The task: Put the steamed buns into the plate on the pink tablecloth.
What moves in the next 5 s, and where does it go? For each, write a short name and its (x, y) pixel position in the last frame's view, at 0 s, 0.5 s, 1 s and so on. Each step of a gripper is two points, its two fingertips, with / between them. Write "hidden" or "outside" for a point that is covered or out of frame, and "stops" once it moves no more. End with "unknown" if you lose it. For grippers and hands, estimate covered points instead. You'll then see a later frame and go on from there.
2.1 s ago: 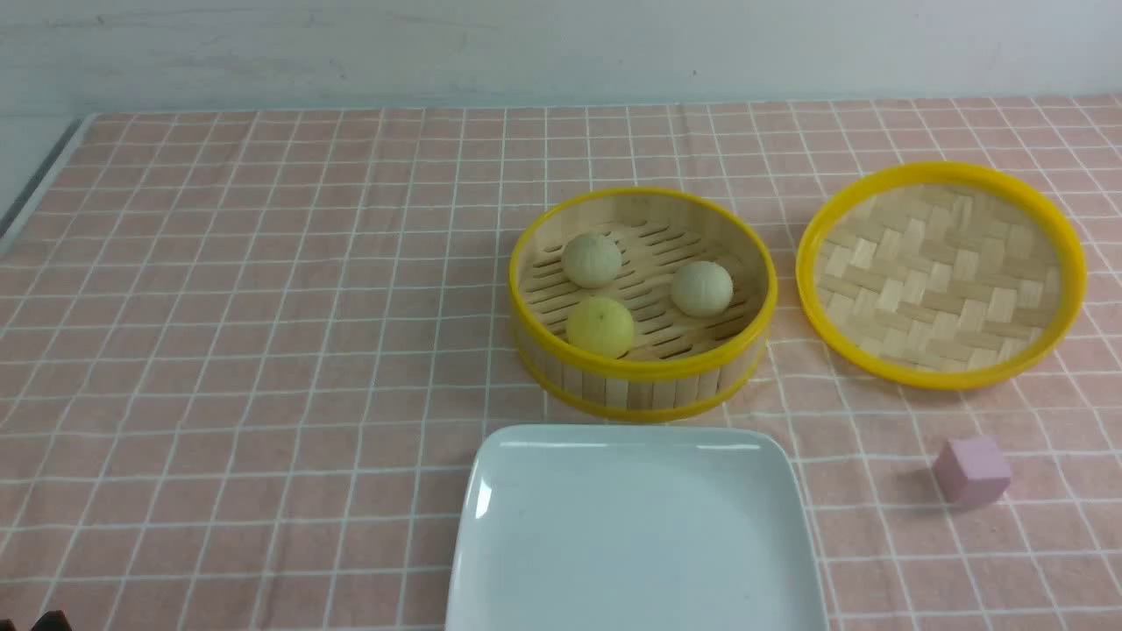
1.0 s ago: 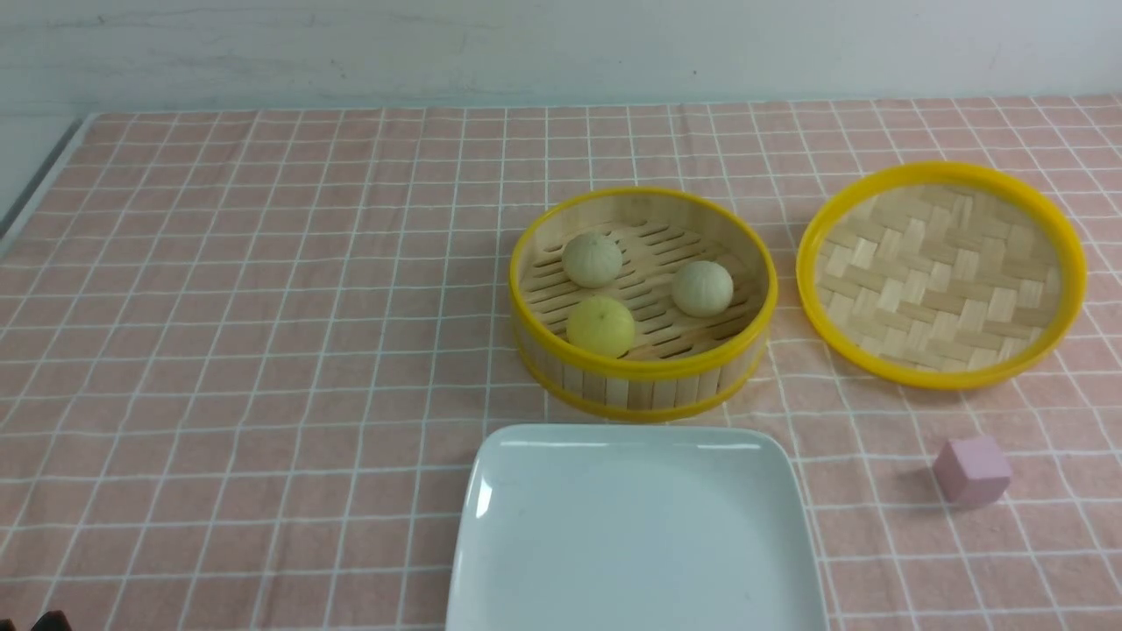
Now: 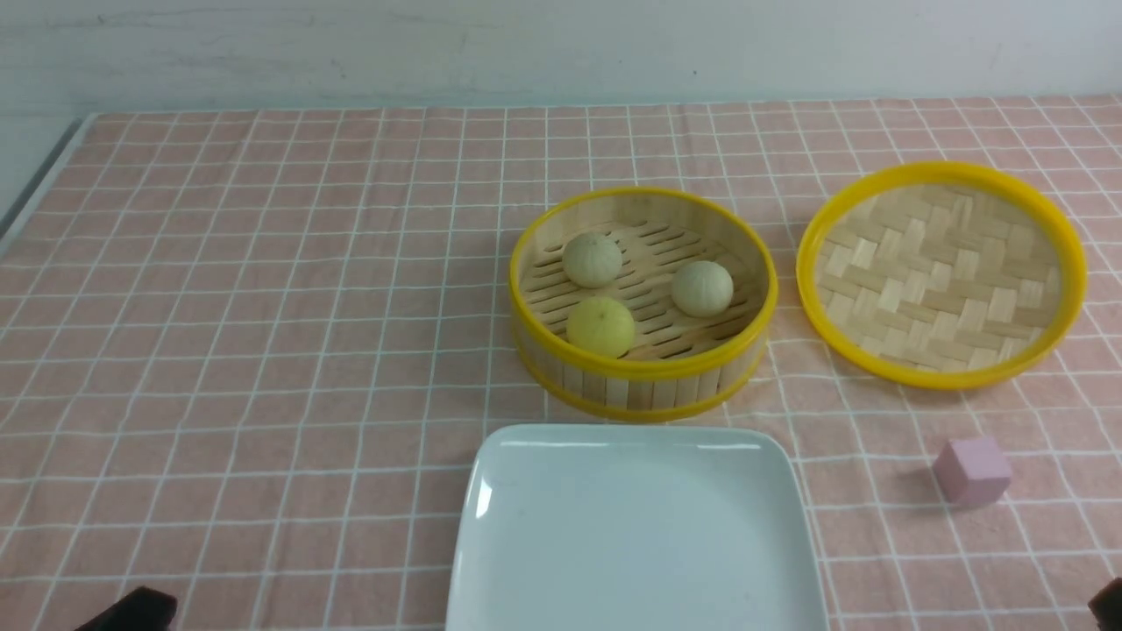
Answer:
white steamed bun: (701, 287) (701, 287) (701, 287) (701, 287) (701, 287) (784, 258) (729, 509) (727, 541) stops
robot's left gripper: outside/(152, 608) (122, 598)/(122, 597) outside outside outside outside outside outside (178, 564)/(205, 548) (468, 352)/(509, 343) (590, 288)/(644, 293)
robot's right gripper: (1105, 599)/(1114, 620) outside (899, 525)/(900, 525) (706, 293)/(725, 286) (676, 280)/(709, 266) (756, 216)/(760, 214) (696, 498)/(705, 493) (721, 460)/(783, 432) outside outside outside

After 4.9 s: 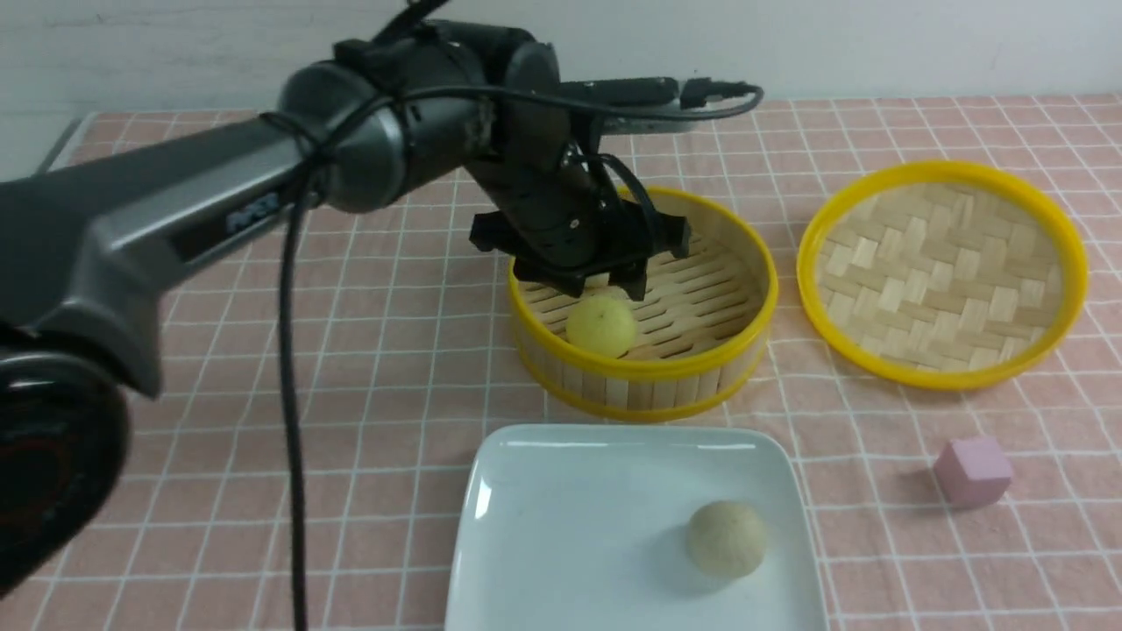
yellow steamed bun: (600, 328) (575, 249) (550, 170) (608, 501) (598, 517) stops
white steamed bun: (593, 259) (593, 259) (593, 259) hidden hidden (593, 259) (593, 259) (601, 263) (468, 53) (507, 549) (521, 555)
robot's left gripper: (587, 284)/(642, 287) (599, 318)/(607, 319) (560, 139)/(563, 140) (616, 466)/(624, 467) (570, 446)/(636, 455) (562, 211)/(562, 211) (577, 239)/(617, 232) (600, 251)/(604, 251) (463, 43)/(469, 43) (501, 528)/(506, 528) (516, 529)/(548, 535)

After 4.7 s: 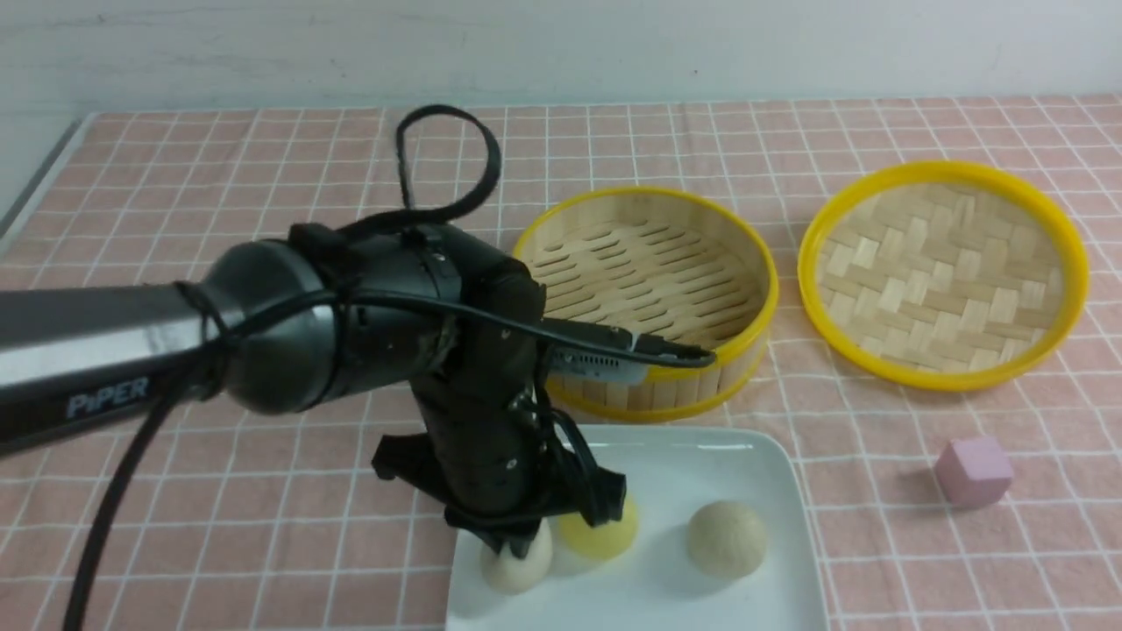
white steamed bun: (515, 552) (525, 557) (535, 563) stops
robot's left gripper: (516, 535)/(524, 537) (518, 460)/(584, 471) (522, 391)/(566, 400) (536, 389)/(539, 390) (533, 387)/(537, 388) (537, 366)/(543, 368) (468, 268)/(475, 270) (214, 296)/(224, 297) (291, 386)/(300, 386) (259, 454)/(270, 455) (33, 604)/(48, 601)

